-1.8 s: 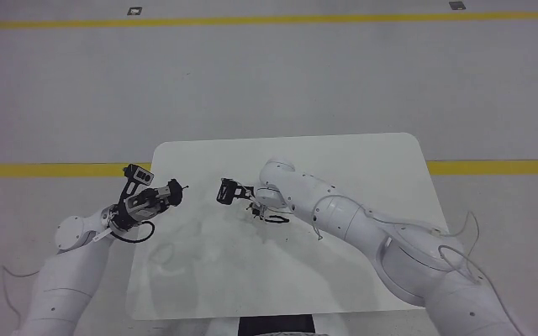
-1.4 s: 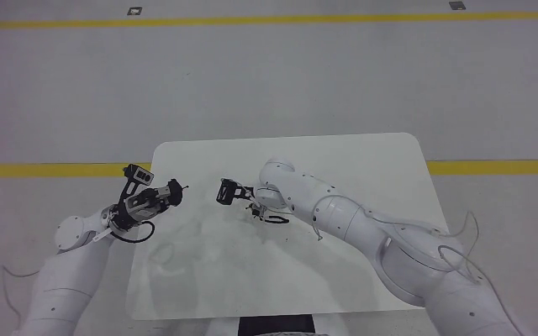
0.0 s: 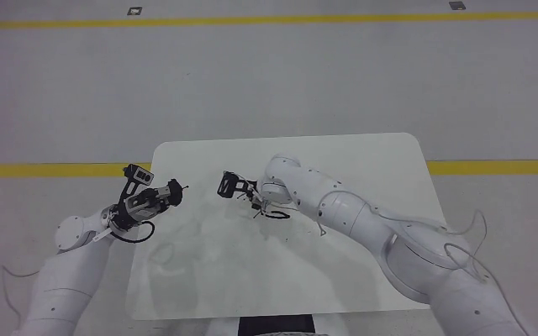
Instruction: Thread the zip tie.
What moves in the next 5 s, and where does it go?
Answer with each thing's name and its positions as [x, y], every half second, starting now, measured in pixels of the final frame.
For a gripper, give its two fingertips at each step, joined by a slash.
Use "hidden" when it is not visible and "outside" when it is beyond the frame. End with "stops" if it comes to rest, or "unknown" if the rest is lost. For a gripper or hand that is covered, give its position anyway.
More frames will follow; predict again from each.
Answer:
black zip tie: [177, 192] [177, 192] [177, 192] [177, 192] [183, 190] [192, 185] [198, 182] [209, 181] stops
black zip tie: [256, 206] [252, 194] [257, 176] [258, 176] [256, 173] [249, 164] [243, 161] [235, 162] [230, 162] [226, 161] [225, 161]
robot's left gripper: [181, 187]/[181, 187] [181, 187]/[181, 187] [181, 187]/[181, 187] [181, 187]/[181, 187] [187, 188]/[187, 188] [197, 179]/[197, 179] [200, 177]/[200, 177] [214, 176]/[214, 176] stops
robot's right gripper: [253, 200]/[253, 200] [250, 191]/[250, 190] [256, 173]/[257, 173] [260, 172]/[260, 172] [257, 168]/[257, 168] [252, 158]/[252, 158] [249, 157]/[249, 157] [237, 157]/[237, 157] [235, 160]/[236, 159] [228, 158]/[228, 157] [228, 155]/[228, 155]

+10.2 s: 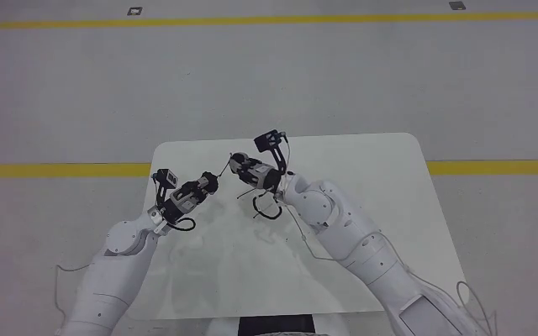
black zip tie: [210, 181] [210, 182] [210, 182] [210, 181] [210, 180] [198, 176] [193, 171] stops
black zip tie: [225, 166] [223, 170] [223, 171] [222, 169] [221, 165] [203, 156] [194, 149] stops
robot's left gripper: [215, 177]/[215, 176] [215, 177]/[215, 176] [215, 177]/[215, 176] [215, 177]/[215, 176] [215, 176]/[215, 175] [203, 171]/[202, 171] [198, 165]/[197, 165] stops
robot's right gripper: [229, 161]/[229, 161] [226, 164]/[226, 164] [222, 169]/[223, 169] [220, 168]/[227, 164] [231, 167]/[261, 154] [234, 162]/[266, 150] [223, 175]/[259, 148] [218, 176]/[256, 144] [209, 176]/[239, 148] [210, 172]/[224, 156] [205, 172]/[218, 159]

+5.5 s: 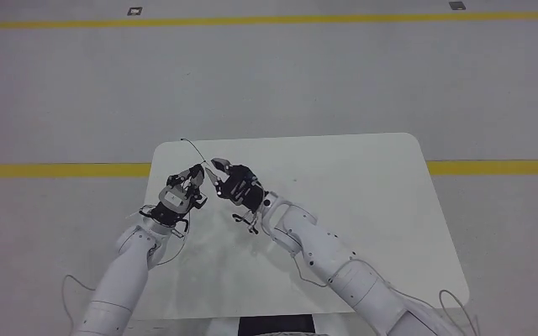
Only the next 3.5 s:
black zip tie: [198, 150] [198, 150] [204, 160] [222, 168] [214, 173] [210, 176] [210, 176] [214, 181]
robot's right gripper: [205, 169]/[212, 160] [206, 166]/[210, 161] [221, 166]/[221, 165] [233, 172]/[233, 171] [239, 169]/[240, 168] [250, 175]/[287, 148] [271, 162]/[308, 142] [274, 159]/[308, 140]

